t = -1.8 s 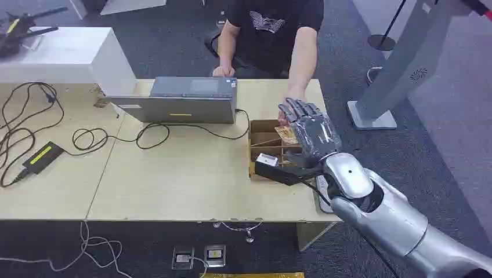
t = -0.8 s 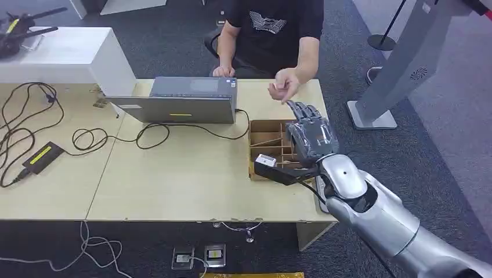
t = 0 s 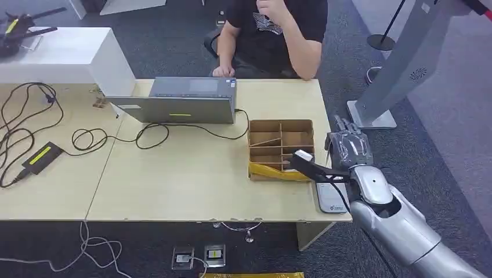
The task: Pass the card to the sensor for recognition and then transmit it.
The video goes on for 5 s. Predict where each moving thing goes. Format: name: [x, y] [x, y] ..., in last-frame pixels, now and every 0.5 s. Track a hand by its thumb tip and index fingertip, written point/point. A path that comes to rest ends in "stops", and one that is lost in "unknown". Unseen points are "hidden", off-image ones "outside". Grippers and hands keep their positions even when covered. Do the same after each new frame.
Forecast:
tan card: [328, 154] [332, 167] [333, 180] [333, 181] [333, 178] [334, 170] [332, 137] [319, 118] [304, 118] [290, 119] [279, 106]
robot hand: [329, 148]/[327, 139] [334, 161]/[332, 152] [334, 177]/[333, 167] [334, 178]/[333, 169] [335, 175]/[333, 166] [336, 166]/[335, 158] [334, 132]/[334, 122] [322, 112]/[320, 101] [307, 114]/[304, 101] [295, 116]/[293, 102] [293, 124]/[290, 94]
human hand on the right: [261, 7]/[257, 2] [262, 9]/[258, 3] [269, 7]/[264, 2] [269, 7]/[264, 2] [269, 8]/[264, 2] [268, 8]/[264, 2] [266, 12]/[260, 6] [272, 67]/[278, 71] [276, 102]/[290, 114] [274, 105]/[284, 118] [270, 98]/[273, 106]

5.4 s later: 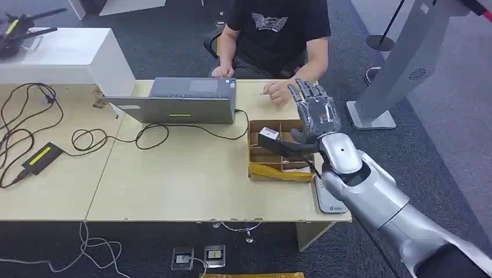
tan card: [271, 93] [267, 102] [267, 103] [267, 101] [267, 98] [267, 94] [267, 91] stops
robot hand: [292, 132]/[289, 85] [299, 147]/[298, 100] [312, 151]/[309, 104] [319, 157]/[317, 112] [316, 169]/[315, 129] [313, 180]/[313, 146] [306, 183]/[307, 149] [298, 184]/[299, 148] [291, 177]/[291, 143] [283, 172]/[284, 137] [286, 171]/[289, 135]
human hand on the right: [266, 91]/[264, 94] [265, 99]/[264, 105] [262, 101]/[260, 107] [260, 100]/[260, 108] [258, 98]/[258, 106] [256, 96]/[257, 105] [258, 90]/[255, 100] [260, 84]/[252, 95] [261, 84]/[253, 94] [261, 84]/[260, 97] [261, 85]/[262, 95]

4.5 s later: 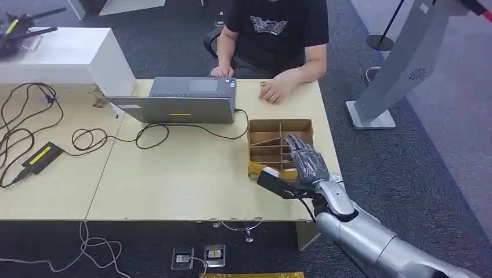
pale card: [298, 162] [298, 162] hidden hidden hidden hidden [298, 160] [295, 159] [292, 157] [290, 156] [288, 156]
robot hand: [283, 172]/[284, 137] [286, 171]/[289, 135] [293, 167]/[296, 130] [294, 167]/[298, 129] [294, 167]/[298, 130] [294, 165]/[298, 129] [293, 159]/[302, 141] [290, 158]/[300, 146] [287, 158]/[295, 147] [285, 158]/[292, 148] [284, 158]/[291, 147]

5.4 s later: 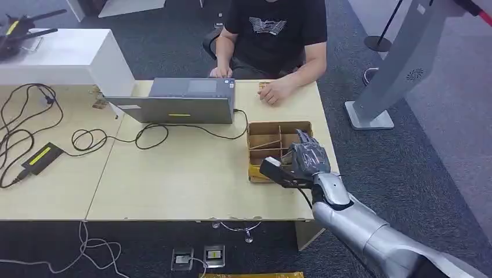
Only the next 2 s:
pale card: [288, 156] [289, 150] [289, 135] [284, 117] [279, 110]
robot hand: [284, 158]/[291, 147] [288, 151]/[291, 140] [292, 133]/[290, 124] [290, 115]/[286, 108] [287, 110]/[281, 104]
human hand on the right: [259, 92]/[261, 98] [258, 92]/[260, 99] [259, 89]/[260, 97] [262, 86]/[265, 96] [264, 86]/[272, 99]

